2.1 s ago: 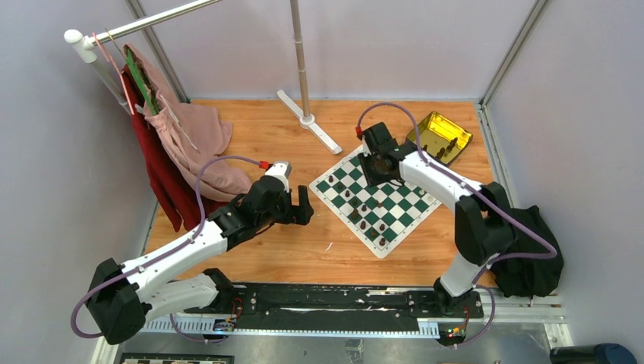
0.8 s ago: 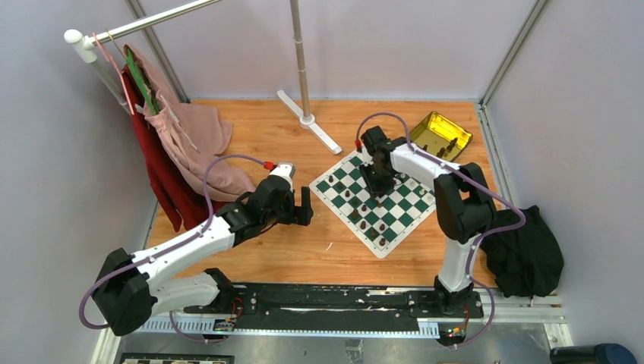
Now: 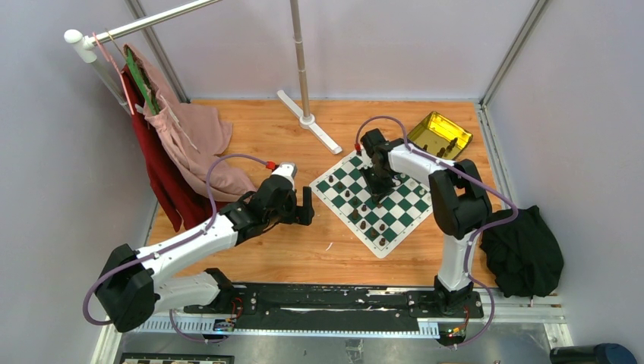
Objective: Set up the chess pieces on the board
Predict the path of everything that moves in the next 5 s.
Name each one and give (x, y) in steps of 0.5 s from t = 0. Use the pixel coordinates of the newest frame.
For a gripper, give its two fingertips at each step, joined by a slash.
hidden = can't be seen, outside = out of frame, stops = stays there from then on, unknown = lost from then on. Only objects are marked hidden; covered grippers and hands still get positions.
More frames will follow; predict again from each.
robot's left gripper: (286, 208)/(313, 212) (286, 208)/(313, 212) (284, 206)/(312, 211) (283, 208)/(310, 214) (281, 209)/(308, 216) (281, 210)/(308, 218) stops
robot's right gripper: (374, 201)/(377, 200) (375, 200)/(377, 199) (375, 186)/(376, 186) (372, 197)/(373, 196) (375, 190)/(377, 189) (377, 190)/(379, 190) (378, 194)/(380, 194) (379, 197)/(381, 196) (378, 200)/(382, 200) (379, 199)/(386, 197) (380, 186)/(388, 185)

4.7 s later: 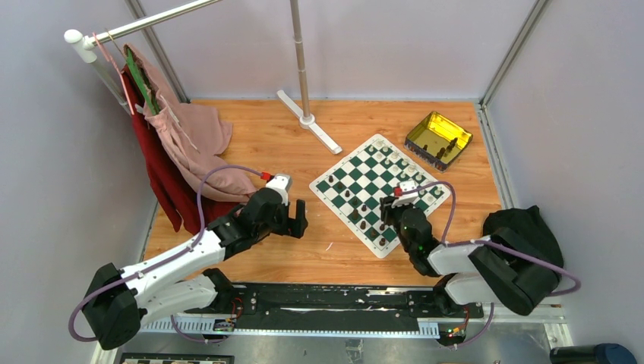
dark chess pawn: (378, 200) (378, 200) (378, 200) hidden hidden hidden hidden hidden hidden hidden (371, 215)
robot's right gripper: (380, 197)/(388, 195) (378, 176)/(386, 174) (378, 191)/(383, 191) (378, 199)/(382, 199) (381, 201)/(386, 201) (382, 202)/(387, 202) (382, 204)/(384, 204) (384, 203)/(384, 203) (378, 205)/(378, 205) (373, 208)/(373, 208) (372, 211)/(372, 211)

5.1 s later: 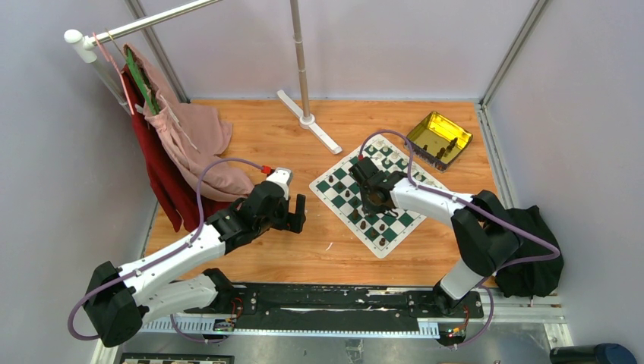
robot's left gripper: (277, 210)/(305, 217) (277, 210)/(305, 217) (277, 210)/(305, 217) (277, 211)/(304, 218) (277, 211)/(304, 218) (278, 210)/(306, 217) (280, 210)/(307, 217) (281, 202)/(309, 208) (276, 196)/(304, 201) (281, 196)/(308, 200) (284, 195)/(311, 200)
robot's right gripper: (372, 211)/(372, 211) (372, 212)/(372, 212) (372, 213)/(372, 213) (372, 213)/(372, 213) (370, 214)/(375, 213) (370, 214)/(375, 213) (366, 205)/(373, 203) (393, 160)/(403, 160) (427, 145)/(440, 148) (438, 143)/(450, 147) (437, 145)/(449, 149)

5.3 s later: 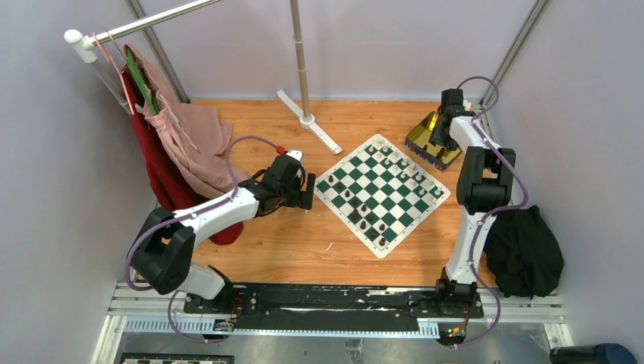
dark brown chess piece: (442, 153) (441, 153) (440, 154) (444, 149) hidden hidden hidden hidden hidden hidden (331, 192)
robot's left gripper: (284, 196)/(311, 200) (284, 196)/(311, 200) (285, 197)/(312, 200) (284, 194)/(311, 198) (281, 196)/(309, 199) (272, 202)/(300, 203) (266, 208)/(293, 208) (262, 211)/(289, 211) stops
robot's right gripper: (437, 145)/(448, 149) (438, 148)/(447, 151) (441, 151)/(444, 152) (444, 145)/(446, 146) (445, 147)/(448, 148) (409, 132)/(412, 133) (352, 163)/(355, 162) (333, 187)/(335, 186) stops

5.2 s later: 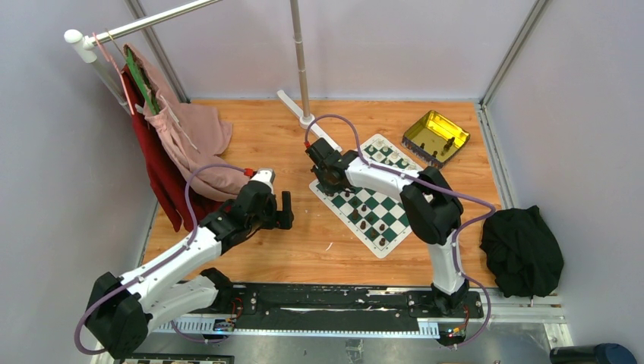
robot's left gripper: (265, 214)/(292, 216) (265, 214)/(293, 216) (265, 214)/(293, 216) (266, 214)/(293, 216) (268, 211)/(295, 213) (271, 210)/(298, 213) (274, 206)/(302, 210) (281, 200)/(308, 204) stops
robot's right gripper: (330, 191)/(332, 190) (330, 192)/(332, 190) (328, 193)/(334, 190) (328, 192)/(334, 189) (331, 172)/(341, 167) (409, 128)/(423, 129) (416, 139)/(426, 141) (419, 135)/(429, 138) (418, 139)/(427, 142) (419, 144)/(425, 145) (423, 144)/(423, 144)

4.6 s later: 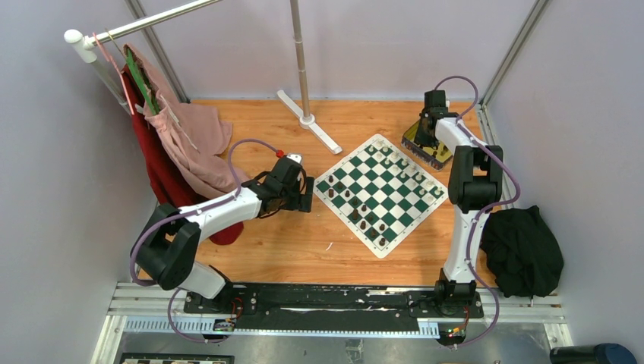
robot's left gripper: (282, 200)/(309, 204) (282, 201)/(309, 204) (281, 200)/(308, 204) (271, 207)/(299, 208) (264, 215)/(292, 215) (263, 217)/(290, 217) (265, 220)/(292, 221) stops
robot's right gripper: (420, 144)/(424, 145) (424, 144)/(424, 144) (432, 138)/(433, 138) (421, 120)/(421, 120) (370, 148)/(370, 148) (385, 184)/(385, 184) (395, 215)/(395, 215) (396, 226)/(397, 226) (393, 226)/(393, 226) stops

